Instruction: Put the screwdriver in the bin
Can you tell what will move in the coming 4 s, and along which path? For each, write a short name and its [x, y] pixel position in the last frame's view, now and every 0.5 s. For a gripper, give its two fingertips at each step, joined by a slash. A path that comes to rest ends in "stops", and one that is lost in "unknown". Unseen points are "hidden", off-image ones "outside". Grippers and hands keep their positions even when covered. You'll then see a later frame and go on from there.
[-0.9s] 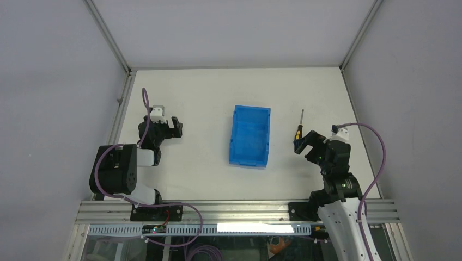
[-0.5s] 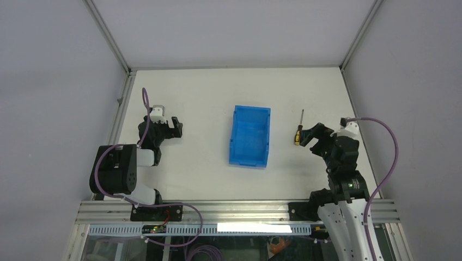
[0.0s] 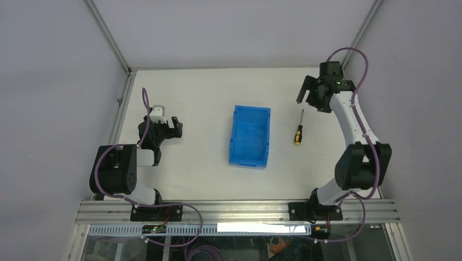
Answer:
black and yellow screwdriver: [300, 128] [300, 128] [301, 129] [303, 122] [259, 129] [249, 140] stops
robot's right gripper: [299, 102]/[318, 109] [296, 127]/[306, 130] [303, 131]/[304, 131] [304, 119]/[306, 119] [254, 126]/[256, 126] [247, 139]/[249, 139] [245, 140]/[253, 138] [245, 125]/[256, 124] [285, 121]/[307, 126]

